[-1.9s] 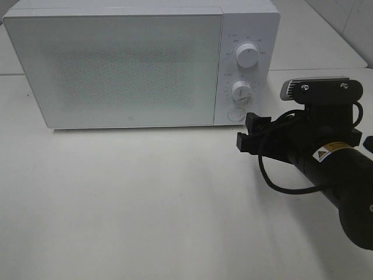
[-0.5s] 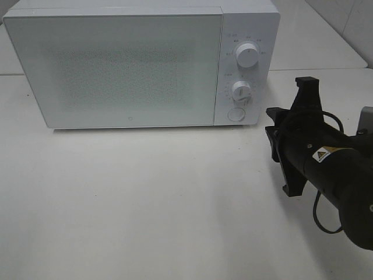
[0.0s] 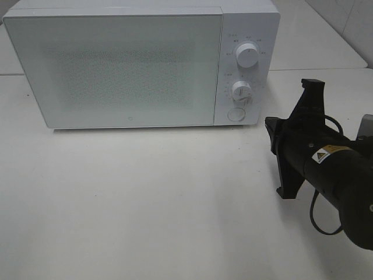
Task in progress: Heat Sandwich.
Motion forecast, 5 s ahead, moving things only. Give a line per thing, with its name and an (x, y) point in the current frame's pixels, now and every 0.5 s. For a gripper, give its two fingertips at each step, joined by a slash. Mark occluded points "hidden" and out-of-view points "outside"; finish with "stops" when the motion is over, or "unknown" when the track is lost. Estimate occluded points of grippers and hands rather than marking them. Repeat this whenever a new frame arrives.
white microwave door: (121, 70) (121, 70) (121, 70) (121, 70) (121, 70) (121, 70) (121, 70) (102, 91) (78, 117) (58, 138) (58, 138)
right gripper: (266, 118)/(266, 123) (265, 130)/(265, 135) (247, 129)/(247, 134) (237, 117)/(237, 121) (235, 112)/(235, 116) (233, 111)/(233, 116) (232, 111)/(232, 115) (232, 111)/(232, 115) (232, 110)/(232, 115) (231, 113)/(231, 117) (223, 122)/(223, 126)

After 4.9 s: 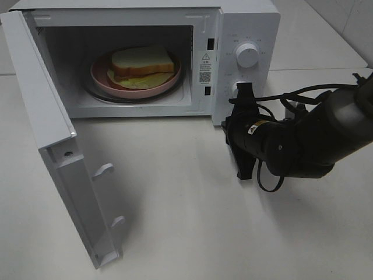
right gripper: (223, 122)/(223, 126) (223, 123)/(224, 127) (212, 136)/(214, 139) (214, 145)/(218, 148) (222, 151)/(228, 155) (232, 156)/(239, 159) (238, 156)/(242, 158) (234, 161)/(237, 164) (222, 145)/(225, 148) (203, 126)/(206, 130) (185, 118)/(186, 122)

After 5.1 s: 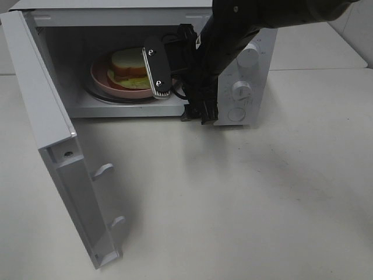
pink plate with sandwich: (136, 73) (136, 73) (137, 73) (139, 72) (142, 71) (142, 74) (138, 81) (136, 81) (137, 84) (140, 94) (156, 108)
right gripper: (182, 116)/(182, 121) (164, 107)/(163, 117) (156, 102)/(154, 113) (153, 102)/(151, 110) (150, 101)/(149, 107) (149, 103)/(148, 108) (151, 110)/(150, 115) (155, 111)/(155, 116) (163, 114)/(163, 119) (171, 123)/(171, 128) (193, 137)/(193, 143)

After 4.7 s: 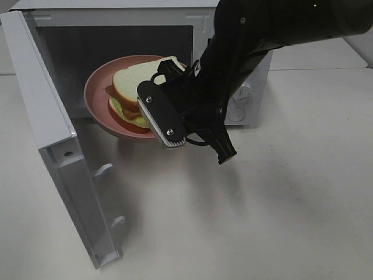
pink plate with sandwich: (141, 97) (167, 116) (195, 134) (235, 147) (272, 147) (309, 138) (356, 140) (363, 146) (370, 152) (372, 159) (372, 166)
right gripper: (174, 126)/(174, 131) (206, 145)/(206, 150) (242, 164)/(242, 170) (290, 178)/(290, 184) (323, 182)/(323, 188) (344, 181)/(344, 187) (347, 184)/(345, 190) (346, 179)/(343, 184) (344, 174)/(341, 179) (346, 172)/(342, 177) (349, 174)/(345, 180)

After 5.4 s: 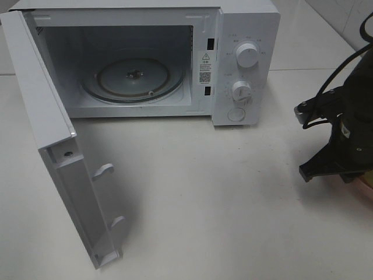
right gripper: (352, 175)/(347, 181) (340, 181)/(335, 187) (338, 179)/(331, 185) (343, 178)/(326, 186) (350, 170)/(319, 180) (349, 154)/(320, 162) (349, 139)/(321, 143) outside outside outside outside

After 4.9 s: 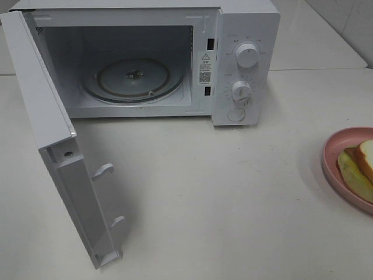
white microwave door: (58, 138) (58, 138) (58, 138) (58, 138) (58, 138) (58, 138) (58, 138) (58, 138) (58, 138) (66, 133) (96, 116)

